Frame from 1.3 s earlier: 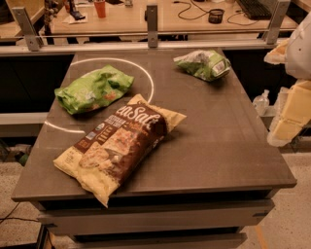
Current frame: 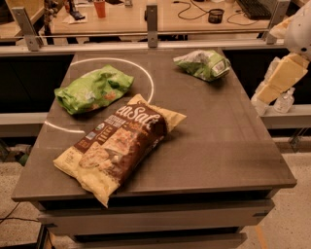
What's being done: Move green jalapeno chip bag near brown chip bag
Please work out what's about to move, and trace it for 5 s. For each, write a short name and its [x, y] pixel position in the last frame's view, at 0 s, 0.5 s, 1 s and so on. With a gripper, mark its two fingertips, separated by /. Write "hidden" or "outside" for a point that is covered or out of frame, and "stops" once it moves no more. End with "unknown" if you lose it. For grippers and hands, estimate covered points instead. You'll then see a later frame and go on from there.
robot gripper: [259, 112]/[253, 101] [249, 92]/[245, 85] [238, 79]/[236, 74] [230, 74]/[229, 70] [226, 72]/[225, 68] [226, 72]/[225, 67] [217, 72]/[215, 68] [215, 73]/[215, 68] [212, 74]/[213, 67] [208, 75]/[210, 65] [205, 75]/[206, 64]

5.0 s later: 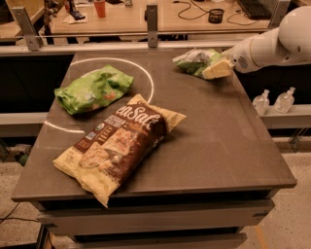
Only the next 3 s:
green jalapeno chip bag: [202, 64] [198, 66] [198, 65] [194, 69] [191, 70] [184, 80] [178, 94]
robot gripper: [205, 75]/[206, 64] [209, 72]/[210, 64] [215, 66]/[215, 60] [212, 68]/[212, 60] [210, 69]/[210, 60] [203, 78]/[203, 70] [197, 91]/[197, 82]

